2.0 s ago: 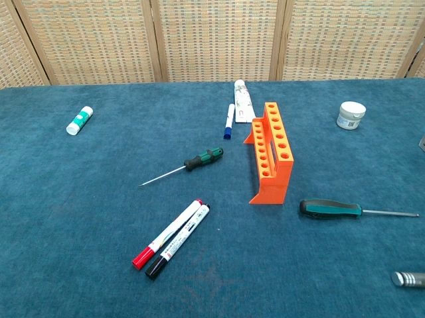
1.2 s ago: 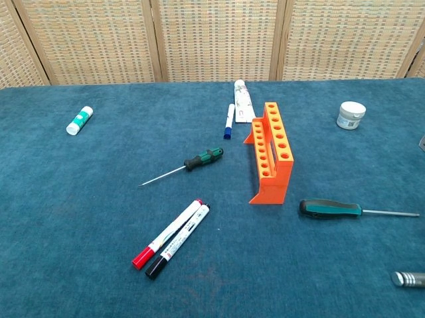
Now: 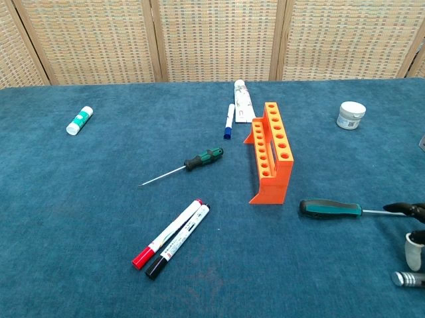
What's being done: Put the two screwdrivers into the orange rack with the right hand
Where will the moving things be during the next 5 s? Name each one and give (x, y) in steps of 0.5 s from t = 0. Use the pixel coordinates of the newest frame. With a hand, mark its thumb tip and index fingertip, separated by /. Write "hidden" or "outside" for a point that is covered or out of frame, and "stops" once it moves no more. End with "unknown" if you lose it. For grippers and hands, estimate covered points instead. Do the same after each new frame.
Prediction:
gray metal-handled screwdriver: (410, 279) (410, 279) (417, 284) (420, 244) hidden (388, 65) (320, 54) (287, 52) (277, 57) (274, 61) (273, 66)
right robot hand: (424, 292)/(415, 269) (424, 293)/(414, 271) (424, 292)/(423, 273) (424, 250)/(424, 235) (424, 126)/(424, 109) (383, 58)/(379, 48) (314, 43)/(313, 36) (282, 39)/(283, 35) (272, 45)/(274, 41) (268, 48)/(269, 44) (267, 53)/(269, 48)

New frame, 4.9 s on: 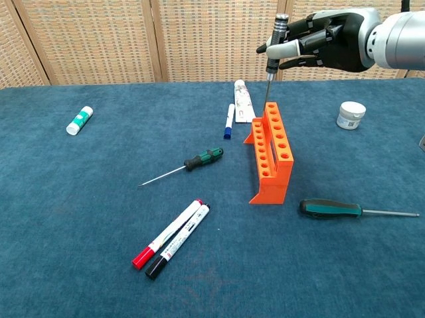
gray metal-handled screwdriver: (273, 65) (274, 70) (286, 61) (295, 76) (295, 85) (287, 110) (283, 113) (288, 113) (288, 113) (284, 114) (280, 118)
right robot hand: (267, 52)/(268, 47) (268, 57)/(270, 53) (281, 46)/(282, 42) (291, 65)/(292, 60) (292, 74)/(292, 70) (285, 100)/(285, 94) (278, 104)/(280, 98) (278, 105)/(280, 100) (276, 108)/(277, 104) (269, 102)/(263, 101) (258, 97)/(247, 98)

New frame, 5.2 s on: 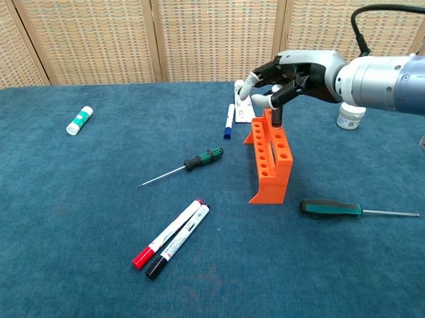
large teal and black screwdriver: (352, 210) (352, 210) (352, 210) (352, 210) (352, 210) (352, 210) (352, 210) (352, 210) (347, 207) (340, 185) (330, 98)
right robot hand: (252, 98)/(242, 99) (255, 109)/(247, 109) (255, 98)/(248, 99) (254, 96)/(245, 96) (287, 80)/(276, 76) (354, 114)/(337, 97) (386, 200)/(364, 170) (358, 214)/(340, 189) (341, 214)/(329, 194) (333, 194)/(328, 174) (328, 98)/(332, 74)

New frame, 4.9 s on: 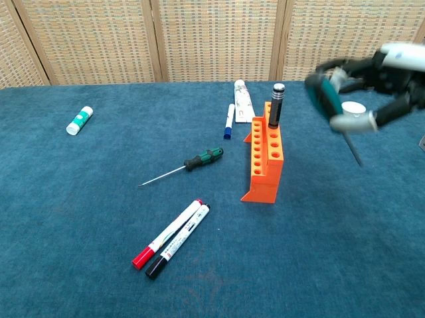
large teal and black screwdriver: (334, 115) (315, 32) (284, 49) (273, 64) (278, 72) (280, 83) (280, 92) (282, 108) (287, 129) (288, 136) (285, 144)
right robot hand: (331, 123)/(333, 93) (316, 1)/(325, 0) (282, 34)/(291, 17) (268, 58)/(279, 33) (273, 70)/(283, 45) (276, 80)/(285, 55) (275, 89)/(284, 64) (280, 103)/(288, 82) (286, 125)/(294, 106) (286, 133)/(295, 112) (284, 144)/(292, 121)

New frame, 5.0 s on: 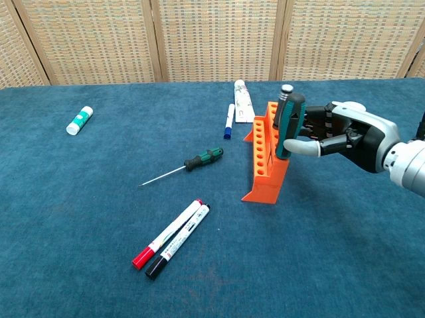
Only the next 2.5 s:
right robot hand: (284, 144)/(292, 121) (282, 149)/(286, 125) (282, 150)/(280, 127) (283, 147)/(272, 122) (303, 120)/(288, 86) (325, 99)/(307, 62)

